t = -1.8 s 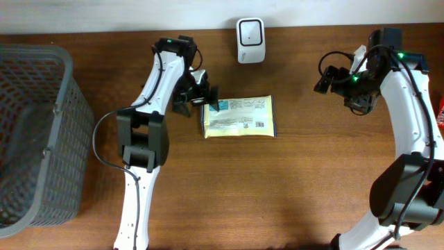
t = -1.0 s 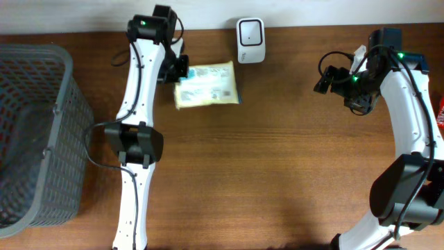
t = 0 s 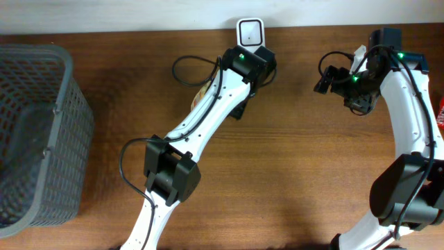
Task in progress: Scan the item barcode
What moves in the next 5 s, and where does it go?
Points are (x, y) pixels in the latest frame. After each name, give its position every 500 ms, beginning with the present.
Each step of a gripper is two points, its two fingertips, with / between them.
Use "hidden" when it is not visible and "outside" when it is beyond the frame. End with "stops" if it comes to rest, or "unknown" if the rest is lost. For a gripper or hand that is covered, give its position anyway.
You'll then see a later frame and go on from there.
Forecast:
yellow wet wipes pack: (212, 99) (230, 132) (240, 127) (248, 120) (248, 120) (262, 116) (332, 102) (402, 88) hidden hidden hidden
robot's left gripper: (213, 111)/(215, 111) (218, 96)/(226, 98) (239, 136)/(239, 136) (175, 107)/(203, 94) (147, 117)/(174, 101) stops
robot's right gripper: (316, 89)/(344, 103) (316, 89)/(344, 103) (316, 89)/(344, 103) (316, 89)/(344, 103) (243, 117)/(262, 96) (248, 115)/(248, 114) (267, 14)/(268, 14) (379, 9)/(380, 9) outside (374, 82)/(413, 100) (337, 125)/(377, 135)

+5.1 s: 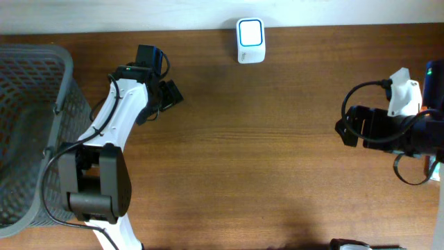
robot's left gripper: (147, 117)/(174, 101) (147, 118)/(174, 102) (147, 117)/(174, 102) (147, 117)/(174, 102) (147, 117)/(174, 102) (147, 117)/(174, 101) (141, 123)/(170, 109) (119, 157)/(158, 154) (116, 164)/(152, 160) (111, 159)/(148, 155) (114, 159)/(151, 157)
robot's right gripper: (337, 127)/(378, 134) (331, 161)/(374, 155) (308, 155)/(345, 146) (311, 152)/(346, 149) stops

